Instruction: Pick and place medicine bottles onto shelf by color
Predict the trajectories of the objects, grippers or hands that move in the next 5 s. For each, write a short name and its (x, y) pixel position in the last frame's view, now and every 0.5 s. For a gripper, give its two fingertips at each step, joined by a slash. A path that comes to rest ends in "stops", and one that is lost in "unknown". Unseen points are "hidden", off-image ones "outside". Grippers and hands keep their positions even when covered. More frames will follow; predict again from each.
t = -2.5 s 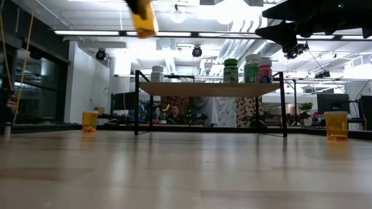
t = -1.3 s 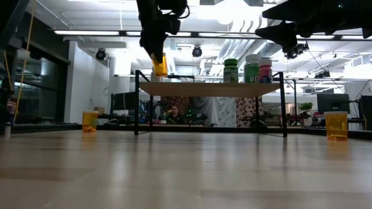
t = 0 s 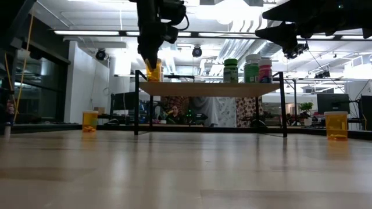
robot's left gripper: (152, 73)/(154, 70) (151, 74)/(154, 71) (151, 74)/(154, 71) (150, 69)/(153, 66) (148, 45)/(152, 40) outside (135, 4)/outside (128, 12)/outside stops
robot's right gripper: (262, 17)/(255, 34) (262, 18)/(255, 34) (262, 18)/(255, 34) (262, 18)/(255, 34) (262, 18)/(255, 34) (262, 19)/(255, 35) (262, 19)/(255, 35) (261, 20)/(255, 37) (304, 79)/(317, 82) (330, 95)/(342, 94) (333, 109)/(339, 106)

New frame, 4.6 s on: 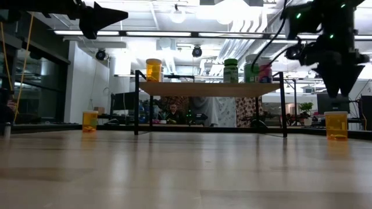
amber pill bottle: (337, 126) (337, 126) (337, 126) (337, 126) (340, 125) (346, 120) (325, 89) (269, 42) (239, 55) (208, 68) (205, 71)
robot's right gripper: (333, 98)/(345, 96) (331, 111)/(334, 108) (341, 119)/(342, 115) (340, 120)/(341, 117) (343, 120)/(344, 117) (351, 114)/(351, 112) (334, 86)/(335, 91) (268, 25)/(268, 37) (208, 36)/(212, 40) (200, 65)/(206, 66) (206, 68)/(212, 68)

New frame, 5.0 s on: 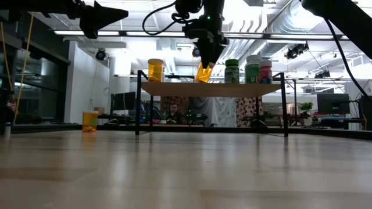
robot's right gripper: (206, 68)/(212, 68) (205, 69)/(211, 69) (206, 68)/(211, 69) (206, 69)/(212, 70) (202, 68)/(207, 70) (192, 65)/(197, 68) (193, 19)/(199, 25) (218, 18)/(224, 27) (219, 19)/(222, 32) (216, 58)/(218, 59) (215, 70)/(215, 70)

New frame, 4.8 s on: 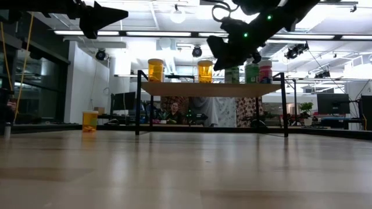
amber pill bottle: (205, 72) (202, 72) (198, 72) (194, 72) (188, 72) (183, 72) (174, 73) (167, 73) (167, 73) stops
robot's right gripper: (214, 69)/(214, 69) (212, 72)/(212, 72) (206, 68)/(206, 68) (217, 68)/(217, 68) (204, 82)/(204, 82) (191, 73)/(191, 73) (183, 77)/(183, 77) (176, 76)/(176, 76) (176, 76)/(176, 76) (171, 73)/(171, 73) (177, 77)/(177, 77)

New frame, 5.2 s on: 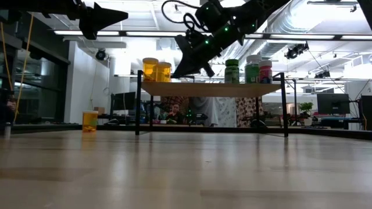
amber pill bottle: (164, 73) (163, 73) (158, 74) stops
robot's left gripper: (128, 14)/outside (128, 14)/outside (128, 13)/outside (128, 13)/outside (128, 13)/outside (128, 13)/outside (128, 13)/outside (128, 13)/outside outside outside outside
robot's right gripper: (174, 76)/(174, 76) (170, 69)/(170, 69) (165, 72)/(165, 72) (164, 65)/(164, 65) (162, 66)/(162, 66) (176, 62)/(176, 62) (222, 33)/(222, 33) (241, 3)/(241, 3) (240, 6)/(240, 6) (240, 7)/(240, 7) (239, 11)/(239, 11)

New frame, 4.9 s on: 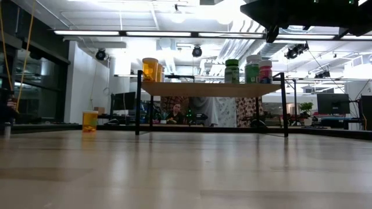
white medicine bottle: hidden hidden hidden hidden hidden hidden (188, 5) (193, 37) (182, 59) (177, 72) (175, 73)
robot's left gripper: outside outside outside outside outside outside outside (189, 39)/(197, 36) (176, 55)/(186, 52) (173, 71)/(183, 68) (172, 71)/(182, 69)
robot's right gripper: (240, 10)/(240, 10) (238, 15)/(238, 15) (238, 15)/(238, 15) (238, 15)/(238, 15) (238, 15)/(238, 15) (238, 14)/(238, 14) (238, 15)/(238, 15) (238, 17)/(238, 17) stops

